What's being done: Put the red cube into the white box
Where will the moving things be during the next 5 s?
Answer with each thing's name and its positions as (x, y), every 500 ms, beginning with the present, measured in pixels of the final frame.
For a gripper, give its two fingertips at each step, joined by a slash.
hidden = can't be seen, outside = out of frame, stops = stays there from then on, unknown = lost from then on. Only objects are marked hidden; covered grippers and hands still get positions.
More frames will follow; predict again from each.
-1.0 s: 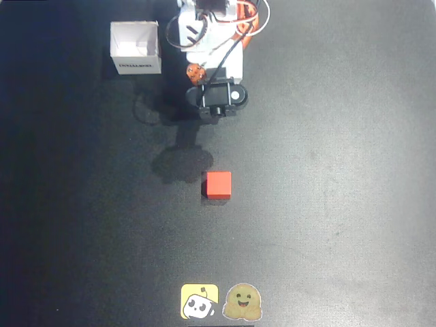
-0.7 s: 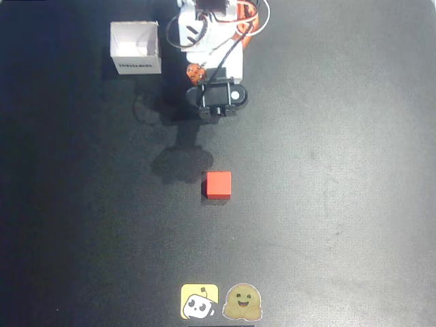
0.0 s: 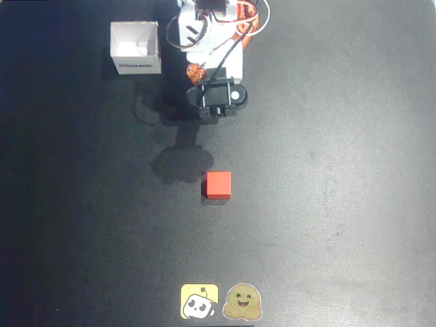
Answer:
red cube: (219, 185) (219, 185) (219, 185) (219, 185) (219, 185) (219, 185) (200, 153) (154, 68) (133, 32) (135, 47) (136, 50)
gripper: (219, 105)/(219, 105) (219, 105)/(219, 105) (218, 104)/(216, 104) (223, 111)/(204, 112) (238, 170)/(208, 172) (235, 188)/(221, 188) (216, 164)/(202, 162) (152, 64)/(143, 54) (135, 35)/(126, 22) (133, 36)/(131, 33) (211, 128)/(211, 128)

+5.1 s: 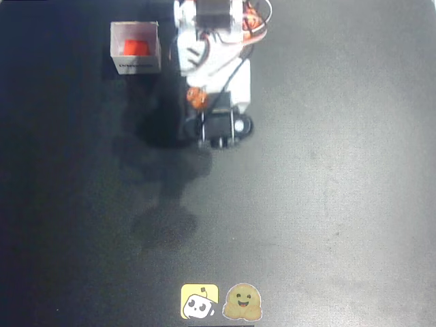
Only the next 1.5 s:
gripper: (225, 131)/(225, 131) (220, 108)/(220, 108) (219, 104)/(219, 104) (219, 104)/(219, 104)

